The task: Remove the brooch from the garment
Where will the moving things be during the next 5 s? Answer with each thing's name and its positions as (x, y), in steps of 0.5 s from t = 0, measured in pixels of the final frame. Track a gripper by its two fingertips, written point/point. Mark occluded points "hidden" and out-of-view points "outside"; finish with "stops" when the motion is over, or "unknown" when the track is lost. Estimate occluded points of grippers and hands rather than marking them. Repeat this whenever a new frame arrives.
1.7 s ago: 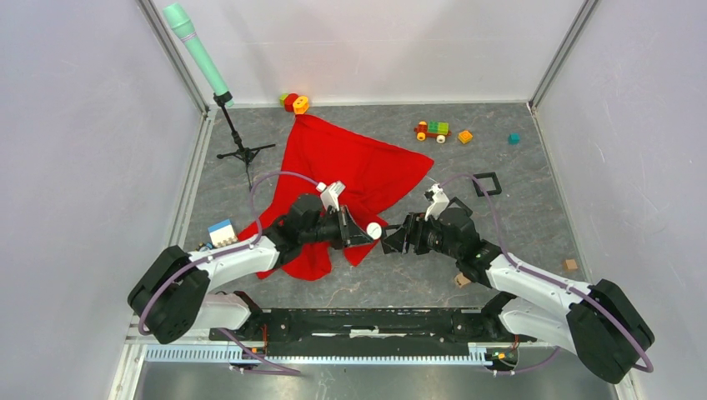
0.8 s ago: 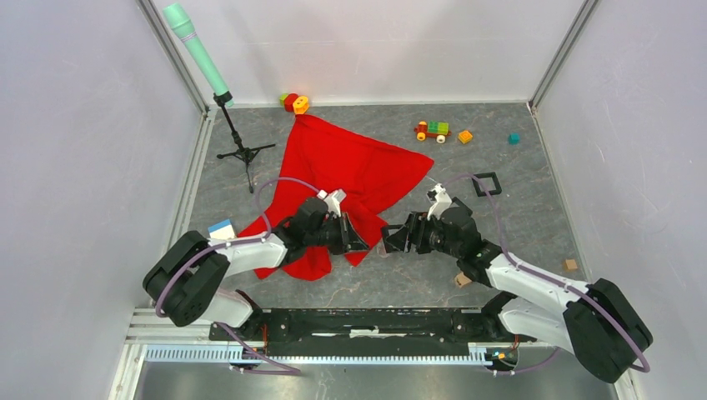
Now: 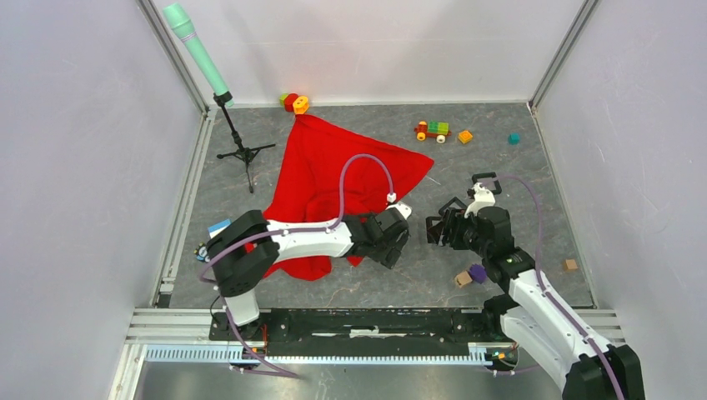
black square display case: (437, 230) (436, 231) (433, 233) (421, 239) (406, 239) (402, 240) (400, 241) (395, 239) (394, 238) (394, 238) (388, 245)
robot's left gripper: (371, 245)/(392, 258) (376, 245)/(389, 253) (373, 245)/(383, 251) (353, 229)/(364, 232) (371, 235)/(380, 236) (379, 233)/(386, 233) (378, 231)/(386, 232) (363, 238)/(372, 239) (373, 231)/(382, 235) (368, 234)/(379, 237) (358, 239)/(369, 241)
robot's right gripper: (430, 230)/(449, 230) (429, 231)/(448, 231) (428, 232)/(446, 232) (415, 240)/(431, 239) (400, 238)/(414, 238) (396, 240)/(409, 239) (395, 241)/(407, 241) (394, 237)/(405, 237) (395, 236)/(406, 236) (393, 235)/(404, 236) (386, 243)/(397, 246)

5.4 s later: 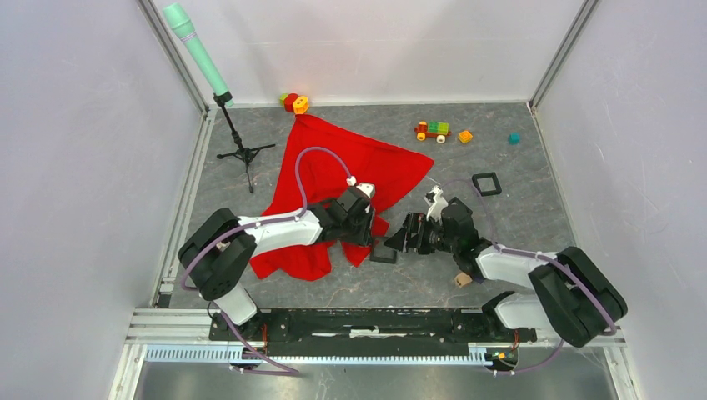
black square display case: (383, 251) (385, 251) (387, 251) (387, 251) (387, 251) (387, 251) (387, 251) (376, 257) (362, 265) (352, 274) (345, 283)
robot's left gripper: (358, 237)/(370, 240) (366, 239)/(377, 242) (351, 230)/(361, 231) (339, 230)/(349, 230) (338, 232)/(348, 232) (339, 232)/(349, 232) (339, 232)/(349, 232) (343, 234)/(352, 235) (358, 239)/(366, 241) (352, 251)/(361, 254) (333, 252)/(343, 253)
robot's right gripper: (385, 243)/(403, 243) (383, 242)/(407, 237) (378, 242)/(404, 238) (368, 238)/(397, 236) (376, 240)/(403, 239) (376, 243)/(401, 243) (377, 244)/(399, 244) (385, 244)/(404, 246) (379, 252)/(391, 255) (377, 253)/(386, 255) (364, 263)/(379, 256)

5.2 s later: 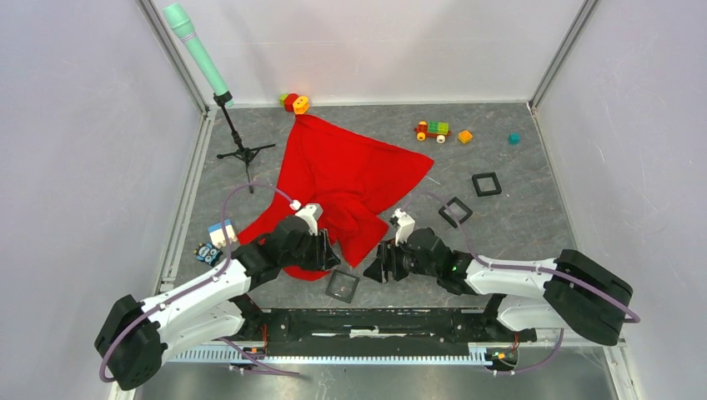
black square display case: (342, 286) (342, 286) (345, 278) (351, 264) (357, 263) (362, 267) (380, 278) (390, 284) stops
robot's left gripper: (328, 260)/(338, 261) (312, 265)/(323, 264) (310, 256)/(321, 255) (310, 257)/(322, 256) (315, 253)/(326, 252) (338, 252)/(348, 252) (386, 269)/(393, 268) (360, 243)/(368, 243) (330, 236)/(341, 238) (324, 242)/(335, 244) (324, 242)/(335, 244)
robot's right gripper: (364, 273)/(378, 267) (345, 302)/(356, 292) (337, 304)/(337, 304) (350, 286)/(350, 286) (379, 250)/(404, 242) (375, 256)/(402, 251) (392, 254)/(419, 254) (392, 268)/(421, 272) (380, 273)/(410, 283) (376, 273)/(406, 286) (379, 277)/(407, 290)

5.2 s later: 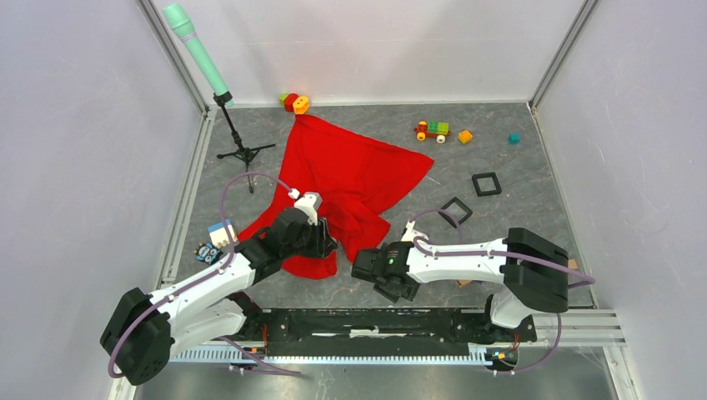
black square display case: (390, 285) (377, 277) (384, 257) (394, 237) (395, 236) (383, 239) (385, 261) (387, 272) (386, 273) (385, 273) (391, 263)
robot's left gripper: (324, 242)/(335, 244) (324, 243)/(335, 245) (340, 246)/(349, 248) (370, 236)/(378, 237) (372, 233)/(380, 234) (360, 238)/(370, 239) (355, 229)/(366, 231) (358, 255)/(367, 258) (354, 292)/(363, 294) (371, 287)/(380, 288) (382, 273)/(383, 273)
robot's right gripper: (381, 278)/(404, 289) (369, 270)/(391, 277) (385, 232)/(405, 233) (391, 235)/(406, 232) (390, 238)/(404, 234) (393, 234)/(404, 233) (397, 242)/(413, 242) (399, 257)/(415, 250) (394, 269)/(406, 263) (392, 274)/(400, 270) (391, 273)/(395, 272)

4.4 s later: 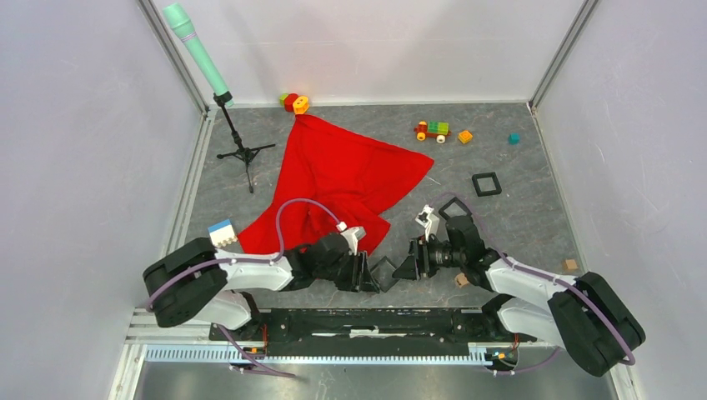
black square display case: (384, 274) (391, 263) (394, 262) (395, 262) (395, 262) (395, 262) (395, 256) (395, 250) stops
robot's left gripper: (369, 288)/(378, 290) (382, 275)/(383, 275) (362, 261)/(388, 268) (374, 258)/(405, 261) (379, 263)/(411, 263) (382, 263)/(406, 262) (379, 257)/(399, 257) (394, 251)/(407, 254) (398, 252)/(409, 255) (396, 255)/(408, 258) (393, 247)/(404, 249)
robot's right gripper: (392, 275)/(401, 270) (392, 274)/(395, 273) (407, 229)/(428, 225) (444, 220)/(473, 222) (447, 217)/(477, 219) (446, 220)/(475, 220) (415, 249)/(434, 241) (409, 247)/(417, 236) (411, 245)/(417, 232) (409, 247)/(416, 238) (410, 251)/(421, 245)

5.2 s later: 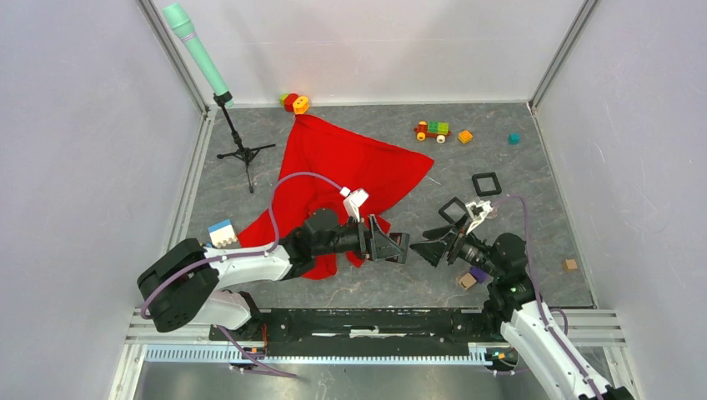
robot's right gripper: (410, 244)/(421, 234) (410, 245)/(419, 234) (409, 249)/(418, 238) (411, 257)/(422, 251) (409, 249)/(422, 239) (413, 238)/(412, 230) (408, 241)/(409, 238) (407, 239)/(407, 237) stops

